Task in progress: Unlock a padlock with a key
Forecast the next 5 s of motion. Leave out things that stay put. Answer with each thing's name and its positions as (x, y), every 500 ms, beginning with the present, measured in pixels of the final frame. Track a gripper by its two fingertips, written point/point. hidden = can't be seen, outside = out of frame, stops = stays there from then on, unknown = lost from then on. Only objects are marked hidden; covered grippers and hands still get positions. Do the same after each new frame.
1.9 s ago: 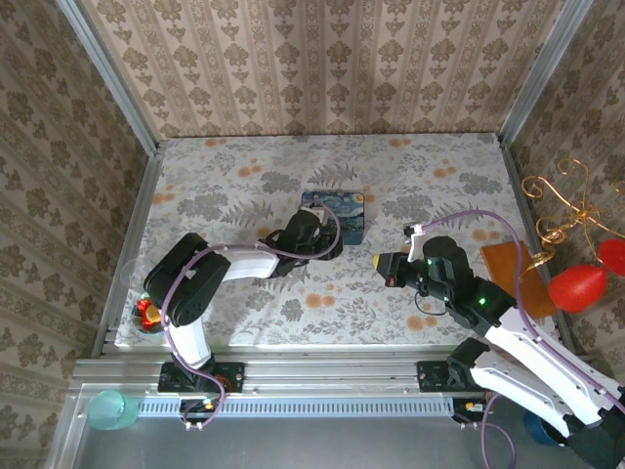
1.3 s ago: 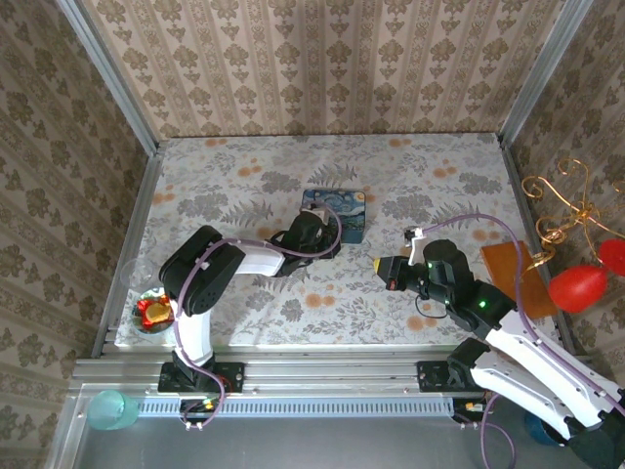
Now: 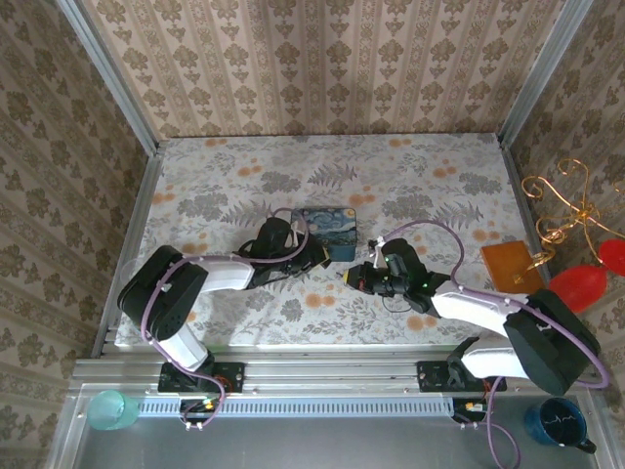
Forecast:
small black padlock: (324, 262) (324, 260) (324, 258) (326, 253) (326, 252) (327, 251) (328, 250) (329, 248) stops
small silver key: (342, 275) (340, 267) (338, 261) (337, 257) (337, 256) (337, 255) (339, 254) (340, 252) stops
robot's left gripper: (327, 256)/(329, 254) (325, 251)/(327, 249) (325, 252)/(327, 250) (327, 246)/(329, 244) (328, 246)/(329, 244) (329, 245)/(330, 243) (331, 244)/(332, 242) (331, 241)/(332, 239) stops
robot's right gripper: (345, 278)/(346, 279) (342, 272)/(342, 273) (340, 264)/(341, 265) (342, 260)/(342, 261) (342, 260)/(342, 260) (342, 258)/(342, 259) (343, 256)/(343, 256) (344, 252)/(345, 253) stops

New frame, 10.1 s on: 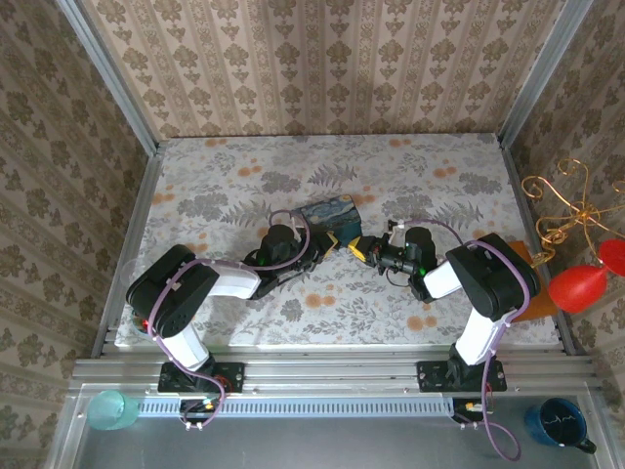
blue Starry Night tin box: (328, 225) (327, 224) (325, 224) (321, 226) (314, 236) (308, 242) (304, 246) stops
small black padlock: (335, 245) (334, 245) (333, 244) (329, 245) (321, 255) (311, 261) (308, 266) (307, 272) stops
small silver key: (347, 246) (343, 247) (339, 247) (335, 248) (327, 260) (316, 268) (314, 274) (313, 279) hidden hidden hidden
robot's left gripper: (337, 241)/(338, 239) (336, 240)/(337, 238) (334, 241)/(335, 239) (333, 240)/(334, 238) (324, 246)/(325, 244) (308, 254)/(309, 252) (306, 260)/(308, 258) (306, 267)/(308, 265) stops
robot's right gripper: (350, 245)/(350, 246) (348, 245)/(348, 245) (341, 247)/(341, 247) (341, 245)/(341, 246) (332, 250)/(341, 256) (336, 281)/(349, 268) (326, 293)/(334, 278) (317, 284)/(323, 274) (313, 286)/(318, 276) (312, 280)/(315, 275) (312, 280)/(315, 276)

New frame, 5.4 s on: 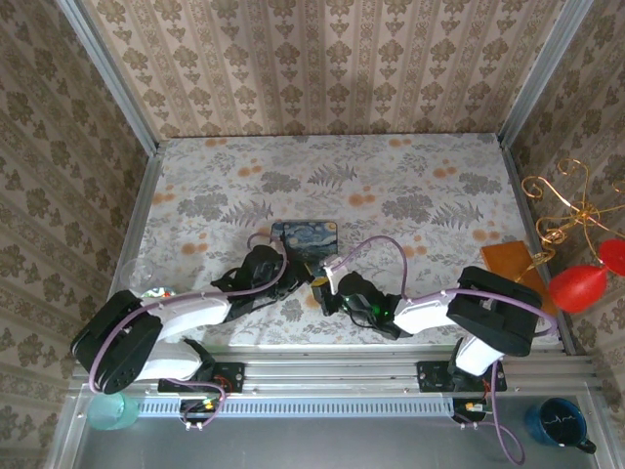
small black padlock: (309, 277) (311, 278) (311, 279) (309, 281) (309, 279) (309, 277) (309, 275) (309, 274) (316, 271) (329, 267) (339, 262)
robot's left gripper: (309, 272)/(311, 270) (311, 272)/(313, 270) (311, 272)/(313, 271) (294, 270)/(309, 263) (259, 251)/(278, 244) (268, 250)/(288, 245) (269, 248)/(287, 243) (269, 248)/(287, 242) (273, 249)/(290, 245) (285, 256)/(302, 252) (297, 266)/(315, 263)
robot's right gripper: (313, 286)/(315, 284) (313, 289)/(322, 283) (330, 278)/(343, 273) (329, 286)/(342, 281) (313, 285)/(325, 281) (310, 283)/(323, 280) (309, 283)/(320, 281) (309, 280)/(312, 279) (316, 281)/(318, 280) (328, 273)/(330, 274) (335, 265)/(337, 266)

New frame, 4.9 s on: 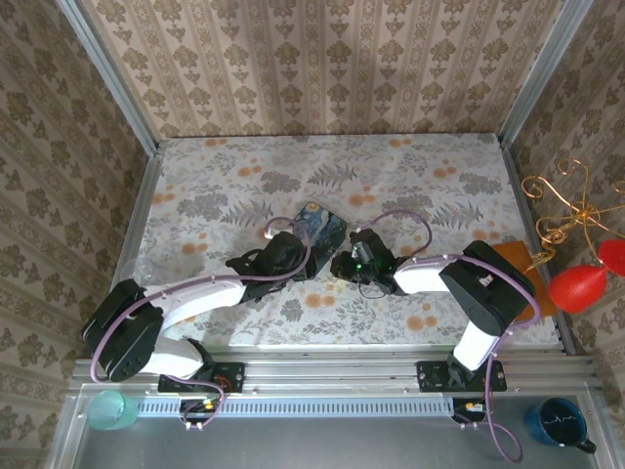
small black padlock: (338, 264) (340, 258) (340, 256) (343, 254) (348, 253) (353, 251) (357, 247) (362, 242) (367, 256) (361, 283) (361, 299)
robot's left gripper: (294, 263)/(312, 260) (300, 268)/(317, 265) (301, 267)/(319, 264) (301, 267)/(319, 264) (295, 270)/(313, 267) (293, 268)/(312, 265) (291, 267)/(310, 264) (292, 267)/(312, 264) (273, 260)/(294, 257) (234, 262)/(257, 258) (232, 269)/(255, 266)
robot's right gripper: (334, 267)/(336, 267) (337, 264)/(339, 265) (337, 261)/(339, 262) (336, 257)/(339, 258) (345, 250)/(348, 252) (348, 257)/(350, 258) (350, 249)/(352, 250) (360, 245)/(362, 246) (364, 262)/(367, 263) (357, 291)/(360, 291) (355, 305)/(358, 306)

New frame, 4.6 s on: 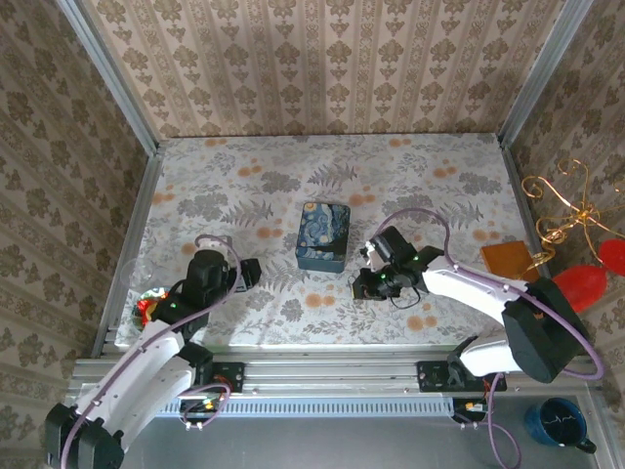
small black padlock: (358, 290) (361, 301) stops
robot's left gripper: (230, 264)/(254, 260) (231, 269)/(254, 266) (227, 271)/(250, 267) (197, 242)/(234, 235) (174, 247)/(212, 238) (175, 238)/(210, 233) (186, 231)/(221, 230) (180, 220)/(215, 216) stops
robot's right gripper: (355, 296)/(358, 296) (356, 306)/(359, 306) (362, 282)/(378, 280) (379, 253)/(415, 241) (393, 246)/(429, 232) (394, 252)/(428, 235) (395, 247)/(430, 231) (401, 236)/(436, 224) (399, 232)/(432, 220) (409, 228)/(442, 222) (410, 221)/(442, 216)

